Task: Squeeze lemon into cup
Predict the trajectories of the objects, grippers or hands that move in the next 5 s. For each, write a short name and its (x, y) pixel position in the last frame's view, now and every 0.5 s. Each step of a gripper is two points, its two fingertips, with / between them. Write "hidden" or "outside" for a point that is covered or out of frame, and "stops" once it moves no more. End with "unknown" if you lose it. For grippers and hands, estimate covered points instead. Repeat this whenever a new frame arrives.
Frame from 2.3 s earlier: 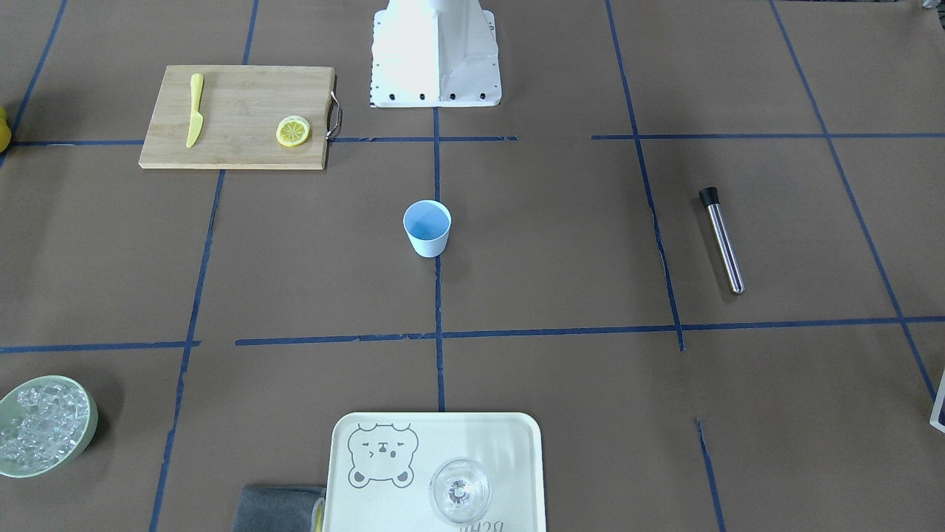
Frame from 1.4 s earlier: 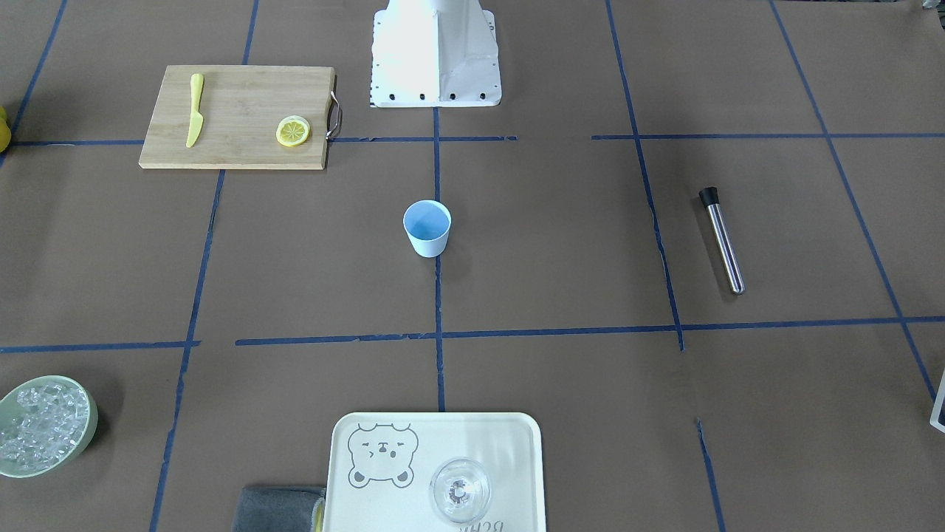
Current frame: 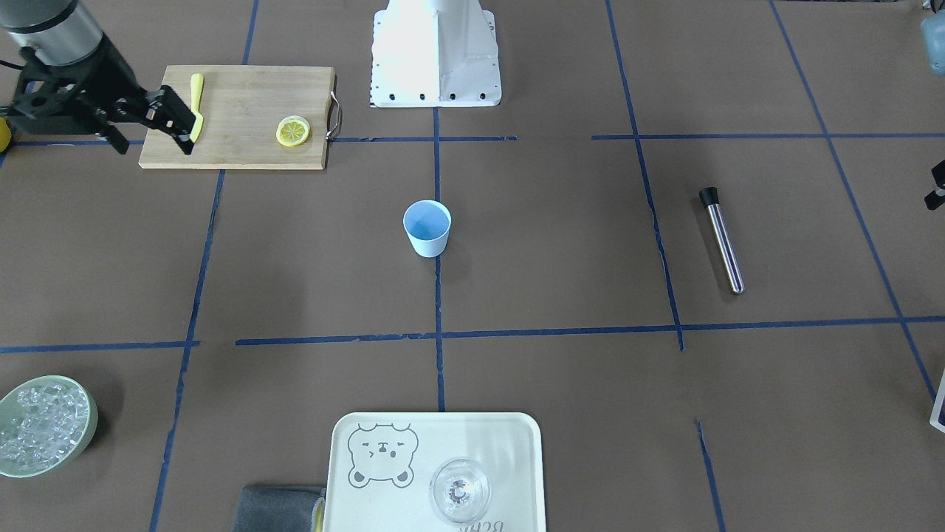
robot's left gripper: outside/(931, 205) (936, 227)/(875, 218) (912, 234)/(853, 226) (905, 236)/(847, 227) stops
robot's right gripper: (186, 152)/(126, 151) (279, 128)/(226, 126) (316, 118)/(267, 115) (316, 135)/(270, 131) (315, 133)/(269, 129) (318, 131)/(272, 127) (318, 133)/(273, 129) stops

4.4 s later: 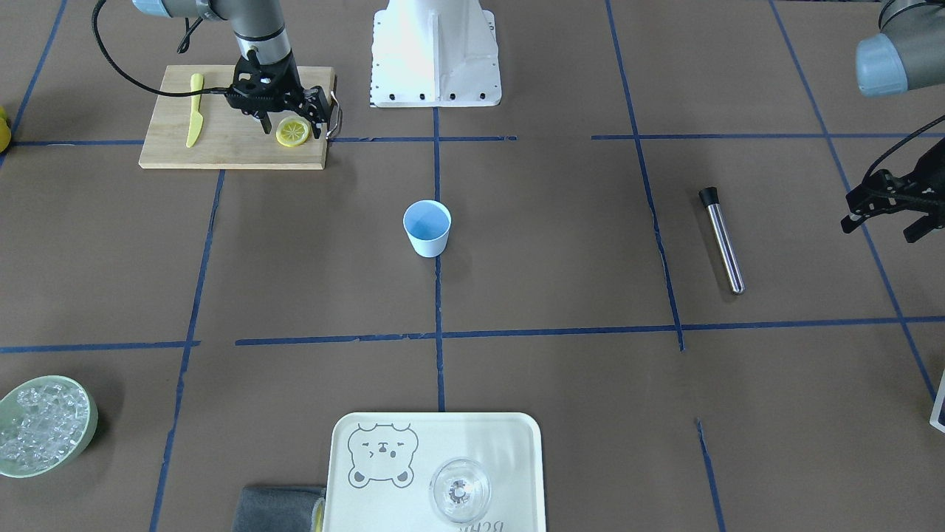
lemon slice: (292, 130) (292, 131) (292, 131) (292, 131) (293, 131) (293, 131) (290, 133) (282, 130) (302, 135) (344, 147) (387, 158)
robot's right gripper: (315, 136)/(270, 132) (314, 137)/(276, 133) (310, 137)/(278, 134) (310, 136)/(280, 133) (311, 134)/(281, 131) (308, 134)/(282, 132) (304, 135)/(278, 132) (301, 134)/(274, 131) (304, 113)/(275, 109) (362, 119)/(330, 115) (406, 161)/(374, 157)

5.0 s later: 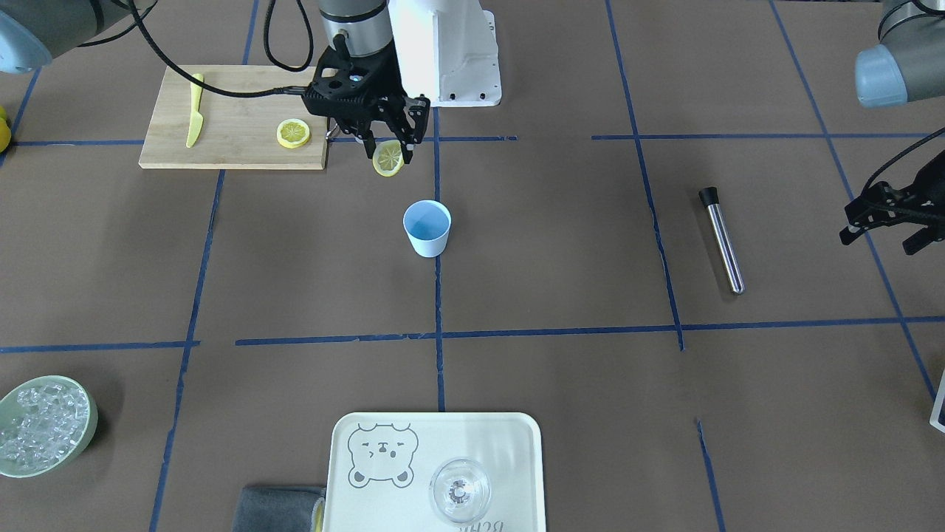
lemon slice: (387, 158) (399, 180) (412, 202) (421, 217) (423, 225) (426, 232) stops
robot's left gripper: (903, 250)/(845, 240) (903, 251)/(844, 241) (903, 252)/(843, 242) (903, 253)/(843, 243) (899, 255)/(839, 245) (824, 251)/(770, 246) (755, 240)/(707, 244) (731, 246)/(687, 249) (735, 248)/(690, 249) (739, 251)/(695, 252) (728, 253)/(706, 254)
robot's right gripper: (406, 161)/(374, 157) (439, 211)/(407, 206) (438, 218)/(407, 212) (437, 216)/(403, 208) (446, 212)/(394, 201) (405, 233)/(351, 224) (315, 257)/(252, 253) (228, 272)/(160, 272) (201, 274)/(131, 275) stops

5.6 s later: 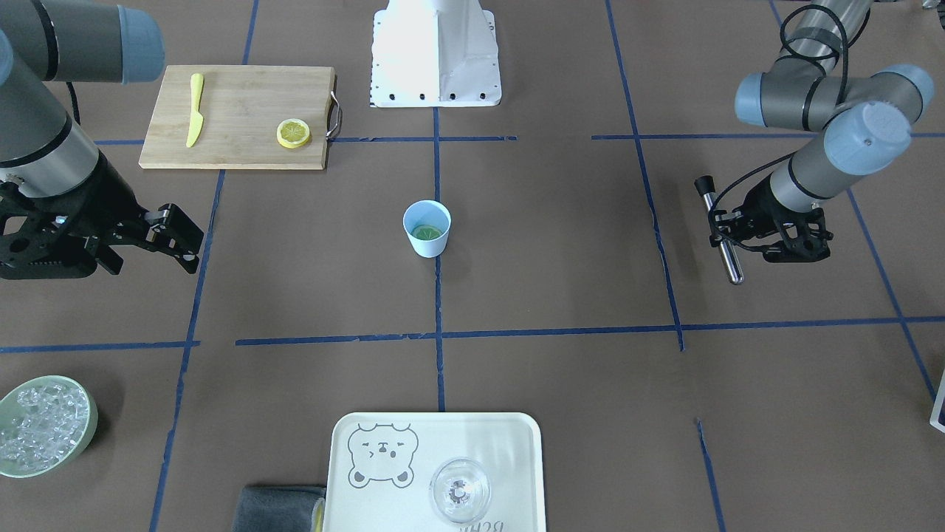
steel muddler with black tip: (719, 229) (704, 222) (688, 215) (663, 206) (582, 189) (502, 172) (473, 176) (452, 184) (443, 191) (437, 198) (432, 200)
robot's left gripper: (726, 243)/(711, 243) (742, 256)/(725, 255) (747, 255)/(726, 253) (674, 219)/(654, 216) (583, 203)/(563, 200) (504, 179)/(483, 174) (491, 187)/(470, 183) (461, 193)/(440, 189) (444, 203)/(425, 199) (439, 207)/(420, 203) (439, 217)/(420, 214)
robot's right gripper: (194, 267)/(124, 269) (160, 260)/(90, 260) (110, 250)/(39, 248) (26, 241)/outside outside outside outside outside stops

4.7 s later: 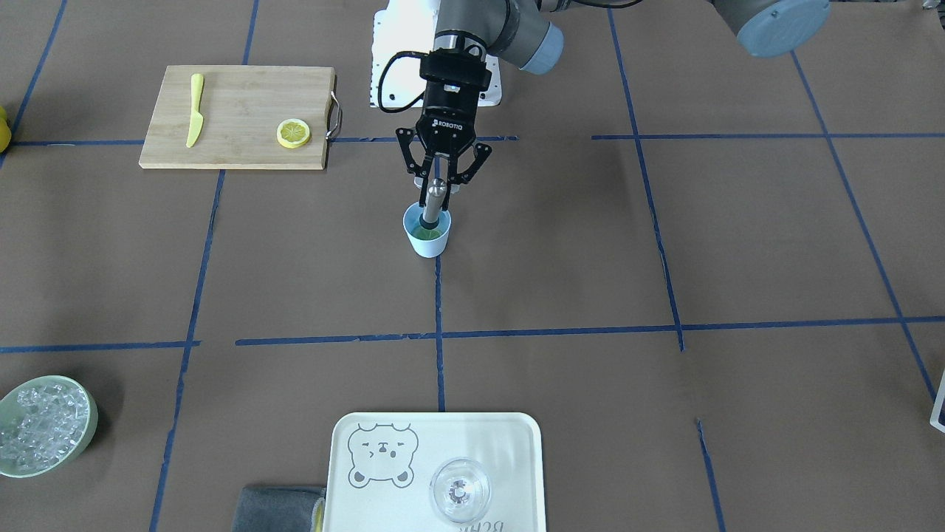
steel muddler with black tip: (434, 201) (430, 200) (426, 199) (425, 198) (442, 199) (495, 204) (595, 215) (696, 226) (720, 215) (731, 201) (746, 205)
robot's left gripper: (440, 211)/(421, 208) (438, 221)/(420, 218) (437, 224)/(419, 221) (427, 202)/(408, 197) (432, 194)/(411, 187) (492, 225)/(473, 216) (607, 251)/(588, 243) (702, 228)/(683, 225) (743, 207)/(724, 205) (740, 201)/(723, 201) (752, 222)/(736, 222)

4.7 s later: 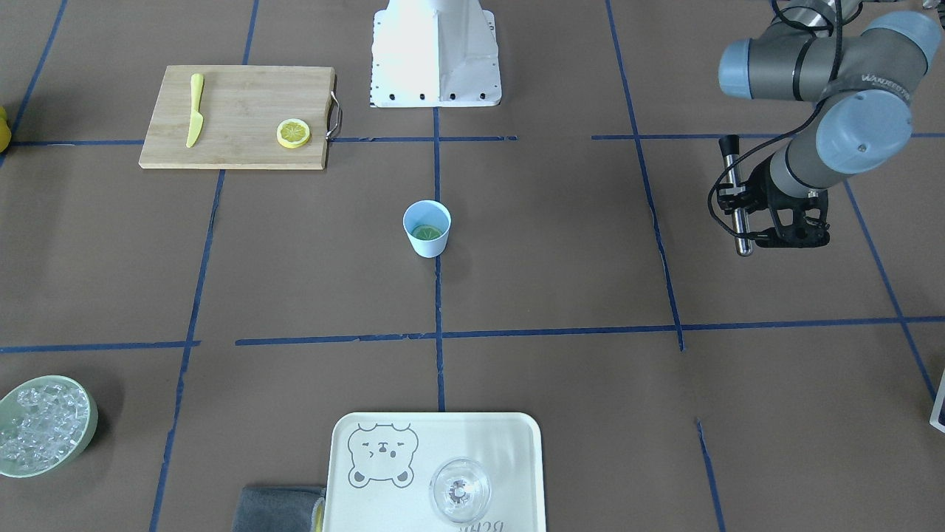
steel muddler with black tip: (735, 195) (753, 213) (760, 225) (766, 235) stops
robot's left gripper: (743, 209)/(727, 209) (760, 228)/(744, 229) (776, 239)/(761, 239) (786, 242)/(762, 242) (810, 245)/(759, 245) (879, 258)/(819, 255) outside/(939, 236) outside outside outside outside

